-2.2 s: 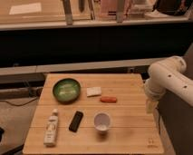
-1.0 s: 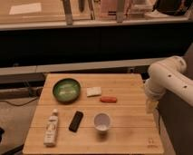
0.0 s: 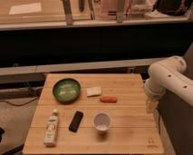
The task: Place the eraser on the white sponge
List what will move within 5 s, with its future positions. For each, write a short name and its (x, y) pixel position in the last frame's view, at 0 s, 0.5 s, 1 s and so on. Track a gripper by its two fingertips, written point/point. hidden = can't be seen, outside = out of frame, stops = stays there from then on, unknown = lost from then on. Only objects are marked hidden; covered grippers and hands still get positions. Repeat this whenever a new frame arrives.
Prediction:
robot's right gripper: (148, 113)/(142, 90) (148, 113)/(142, 90) (148, 113)/(142, 90) (148, 113)/(142, 90) (148, 113)/(142, 90) (148, 113)/(142, 90) (148, 113)/(142, 90) (146, 112)/(140, 90) (136, 110)/(129, 89) (125, 110)/(117, 89) (118, 110)/(108, 90)

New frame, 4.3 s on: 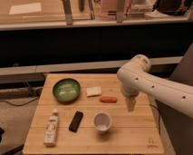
robot's right gripper: (130, 110)/(123, 89) (122, 110)/(112, 90) (114, 110)/(103, 90) (108, 111)/(95, 92) (103, 112)/(89, 95) (100, 112)/(85, 96) (97, 110)/(84, 98) (92, 107)/(84, 100) (92, 107)/(82, 100) (87, 105)/(86, 104) (86, 106)/(83, 104)

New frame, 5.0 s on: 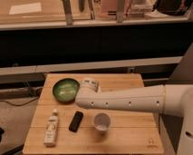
robot's right gripper: (86, 106)/(83, 104) (84, 106)/(83, 106) (83, 108)/(82, 107) (82, 109)/(80, 108) (81, 110)/(80, 110) (80, 113)/(79, 112) (82, 114)/(76, 114) (87, 117)/(70, 114) (87, 118)/(67, 115) (84, 118)/(70, 117) (80, 118)/(73, 117)

